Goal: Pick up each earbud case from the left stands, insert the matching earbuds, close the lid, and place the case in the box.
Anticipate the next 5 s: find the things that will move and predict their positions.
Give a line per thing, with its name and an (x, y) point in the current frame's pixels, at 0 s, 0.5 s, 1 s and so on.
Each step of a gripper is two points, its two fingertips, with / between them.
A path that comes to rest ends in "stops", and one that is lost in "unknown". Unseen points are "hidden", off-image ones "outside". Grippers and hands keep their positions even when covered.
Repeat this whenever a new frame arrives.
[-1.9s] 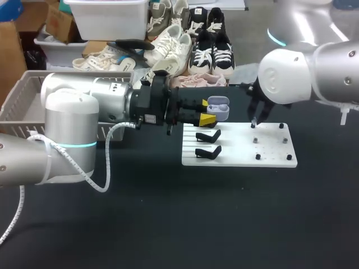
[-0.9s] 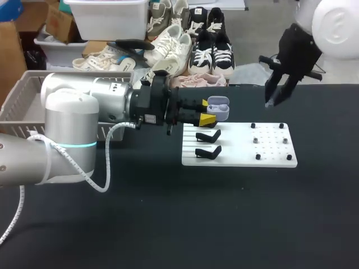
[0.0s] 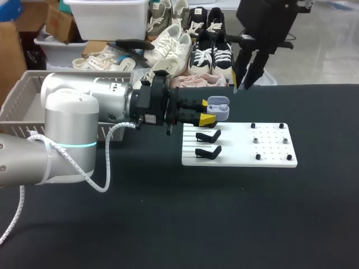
lavender earbud: (240, 87) (220, 87) (218, 86) (210, 92) (208, 94) (214, 96) (215, 100) (215, 101) (215, 102) stops
robot's right gripper: (239, 86)/(245, 87) (219, 87)/(225, 87) (217, 85)/(223, 85) (209, 90)/(215, 90) (205, 93)/(212, 93) (212, 95)/(218, 94) (212, 100)/(217, 99) (213, 101)/(218, 100) stops

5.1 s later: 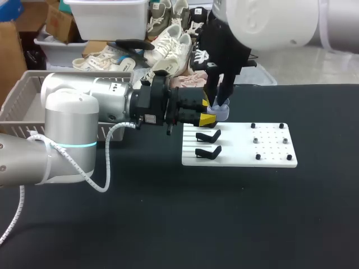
lavender earbud case: (218, 109) (217, 109) (217, 109) (218, 109) (218, 109) (218, 109) (218, 110) (215, 108) (210, 103) (184, 95) (150, 89)
robot's left gripper: (215, 110)/(214, 117) (215, 110)/(214, 118) (215, 110)/(214, 117) (215, 110)/(214, 117) (215, 110)/(214, 117) (215, 110)/(214, 117) (215, 110)/(214, 118) (215, 110)/(214, 118) (212, 105)/(212, 113) (183, 93)/(185, 100) (131, 85)/(135, 91)
robot's right gripper: (212, 104)/(218, 104) (212, 107)/(218, 106) (204, 107)/(218, 105) (209, 89)/(239, 88) (217, 89)/(254, 90) (218, 93)/(254, 94) (217, 98)/(253, 100) (219, 94)/(256, 96) (225, 88)/(262, 86) stops

